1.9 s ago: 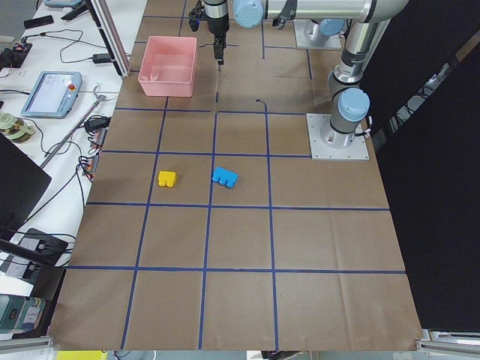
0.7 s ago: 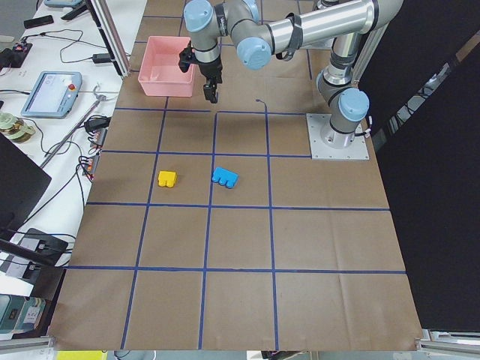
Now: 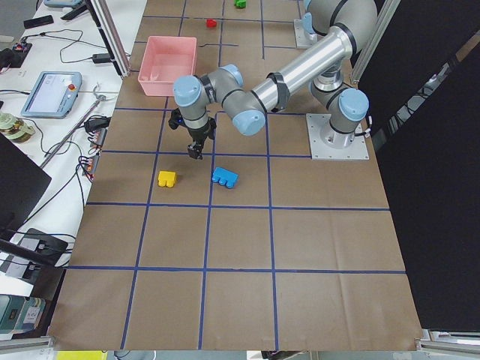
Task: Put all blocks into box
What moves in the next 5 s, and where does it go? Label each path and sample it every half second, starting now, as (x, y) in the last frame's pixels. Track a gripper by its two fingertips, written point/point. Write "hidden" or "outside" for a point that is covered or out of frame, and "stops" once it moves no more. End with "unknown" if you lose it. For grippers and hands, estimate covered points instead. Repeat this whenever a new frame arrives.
blue block: (225, 178) (225, 178) (225, 178) (214, 166) (198, 147) (181, 128) (173, 105) (171, 79) hidden hidden hidden
green block: (240, 3) (240, 3) (240, 3) (239, 2) (238, 1) (237, 0) hidden hidden hidden hidden (175, 22)
robot's left gripper: (201, 157)/(212, 139) (209, 179)/(221, 162) (216, 185)/(227, 169) (217, 184)/(226, 172) (201, 173)/(209, 163) (173, 138)/(182, 128) (158, 104)/(166, 96) (161, 77)/(167, 68) (165, 72)/(170, 63) (159, 83)/(165, 69) (166, 126)/(172, 110)
robot's right gripper: outside outside outside (240, 3)/outside (243, 5)/outside (241, 4)/outside outside outside outside outside (174, 26)/(177, 19)

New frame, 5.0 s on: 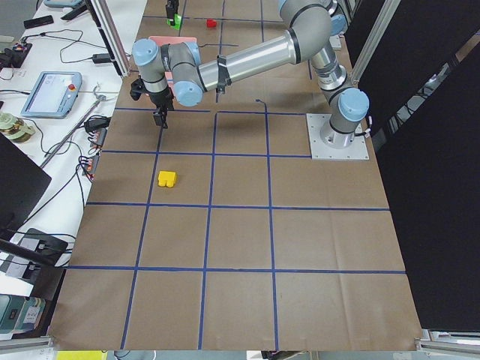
yellow block: (167, 178) (167, 178) (167, 177) (167, 174) (166, 170) (164, 152) (159, 107) (164, 85) (167, 70) (168, 74) (169, 79)
green block: (175, 22) (171, 42) (167, 57) (165, 58) (163, 59) (161, 60) hidden hidden (161, 60) stops
robot's left gripper: (166, 130)/(172, 113) (161, 166)/(166, 148) (160, 180)/(166, 163) (162, 188)/(169, 170) (167, 186)/(171, 174) (160, 164)/(165, 153) (155, 106)/(160, 97) (164, 77)/(165, 68) (167, 75)/(168, 62) (172, 72)/(173, 57) (184, 67)/(186, 52)
robot's right gripper: (173, 29)/(176, 22) (172, 50)/(174, 42) (173, 43)/(176, 33) (182, 20)/(184, 10) (189, 5)/outside (204, 14)/(205, 7) (212, 26)/(213, 19) (213, 27)/(213, 22) (207, 19)/(207, 16) (192, 2)/outside (182, 15)/(183, 11)

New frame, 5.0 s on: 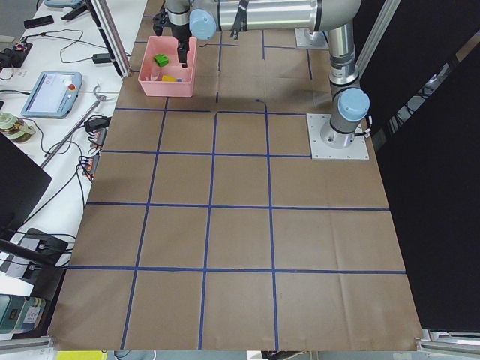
red block: hidden (179, 40) (180, 41) (181, 42) (182, 43) (185, 45) (187, 46) (185, 44) (180, 40) (173, 35) (167, 31)
robot's left gripper: (186, 66)/(188, 51) (199, 64)/(201, 49) (205, 68)/(206, 52) (207, 59)/(207, 43) (208, 55)/(208, 40) (207, 55)/(207, 38) (209, 54)/(209, 38) (210, 54)/(210, 38) stops
robot's right gripper: (182, 17)/(183, 14) (178, 44)/(180, 40) (178, 49)/(182, 39) (179, 51)/(183, 42) (181, 53)/(182, 43) (182, 54)/(184, 44) (187, 57)/(188, 47) (186, 55)/(188, 45) (176, 48)/(178, 39) (173, 46)/(171, 36) (173, 41)/(167, 31)

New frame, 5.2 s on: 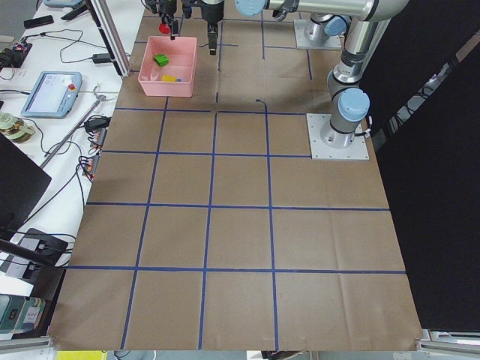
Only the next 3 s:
red block: (164, 29) (183, 49) (189, 56) stops
robot's right gripper: (173, 41)/(165, 30) (174, 40)/(162, 30) (174, 40)/(162, 30) (173, 26)/(164, 16) outside outside outside

